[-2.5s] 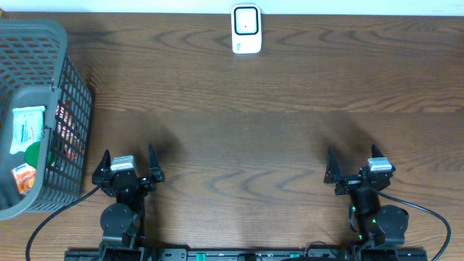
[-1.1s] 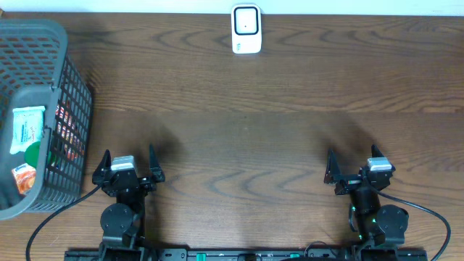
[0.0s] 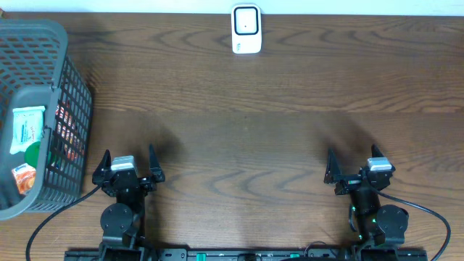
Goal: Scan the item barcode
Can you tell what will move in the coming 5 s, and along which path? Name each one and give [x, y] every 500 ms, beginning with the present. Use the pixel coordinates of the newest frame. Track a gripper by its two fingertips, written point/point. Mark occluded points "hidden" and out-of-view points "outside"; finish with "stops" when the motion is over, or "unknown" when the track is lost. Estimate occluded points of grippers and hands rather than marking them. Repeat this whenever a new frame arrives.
robot's left gripper: [109, 151]/[149, 146] [109, 151]/[149, 146] [111, 149]/[151, 145] [128, 141]/[166, 142] [131, 106]/[172, 109] [133, 104]/[174, 104] [8, 89]/[46, 53] outside/[6, 104] outside/[21, 113] [4, 156]/[26, 122] [24, 170]/[44, 139]

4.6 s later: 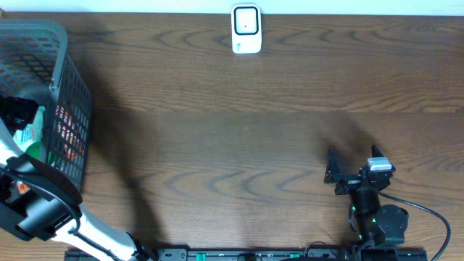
robot's left gripper: [9, 158]/[30, 125] [26, 173]/[45, 142] [38, 182]/[55, 151] [41, 180]/[54, 155] outside [7, 166]/[23, 129] [31, 170]/[47, 137] [50, 181]/[64, 151] [48, 173]/[58, 151] [5, 125]/[14, 98] [104, 75]/[119, 54]

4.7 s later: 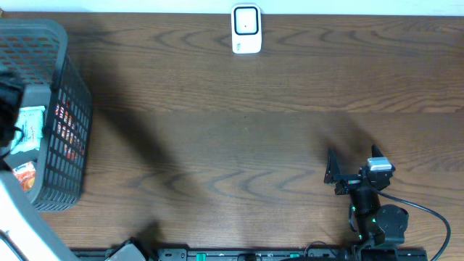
robot's left gripper: [10, 101]/[18, 73] [162, 82]/[181, 63] [217, 121]/[231, 102] [230, 139]/[242, 119] [220, 136]/[241, 111] [118, 78]/[151, 46] outside [9, 147]/[18, 107] [30, 150]/[33, 115] [40, 159]/[45, 127] [23, 148]/[27, 116]

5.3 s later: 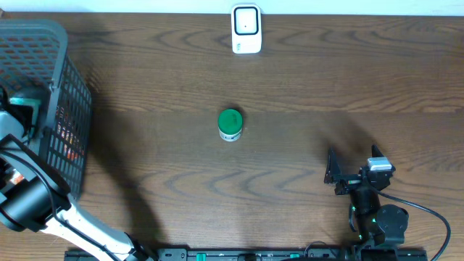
light teal wipes pack: [22, 120] [12, 102] [2, 83] [129, 42] [276, 101] [280, 136] stops
robot's left gripper: [21, 135]/[24, 119] [30, 126]/[30, 124] outside [134, 54]/[135, 53] [272, 107]/[275, 107] [260, 124]/[292, 128] [181, 62]/[225, 63] outside/[16, 72] [4, 131]/[34, 101] [29, 127]/[57, 103] [55, 132]/[81, 112]

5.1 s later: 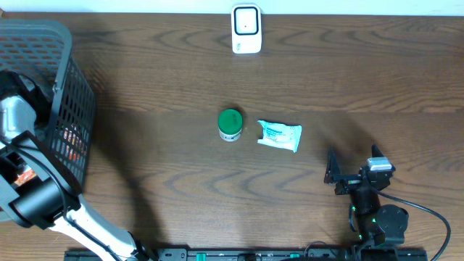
red patterned snack bar: [68, 133] [49, 114] [29, 95] [62, 98] [129, 115] [196, 133] stops
robot's left gripper: [54, 132]/[81, 113] [60, 137]/[61, 136] outside [132, 73]/[134, 73] [187, 113]/[189, 112] [191, 125]/[199, 122] [154, 77]/[191, 64] outside/[23, 60] outside [4, 187]/[30, 155] [13, 200]/[35, 168]

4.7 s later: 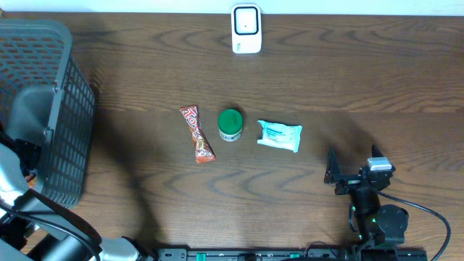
light teal wipes pack: [280, 136] [280, 136] [280, 136] [280, 136] [280, 136] [280, 136] [280, 136] [280, 136] [268, 126] [260, 119] [256, 116]
small orange packet: [25, 177] hidden hidden hidden [65, 41] [143, 65] [273, 106] [317, 137] [298, 131] [293, 137] [294, 145]
robot's left gripper: [4, 194]/[29, 162] [22, 201]/[43, 170] [26, 188]/[38, 170] [8, 178]/[17, 165] outside [218, 65]/[231, 64] [290, 110]/[303, 112] [317, 141]/[329, 145] [294, 134]/[306, 136] [275, 126]/[286, 127] [273, 146]/[301, 157]

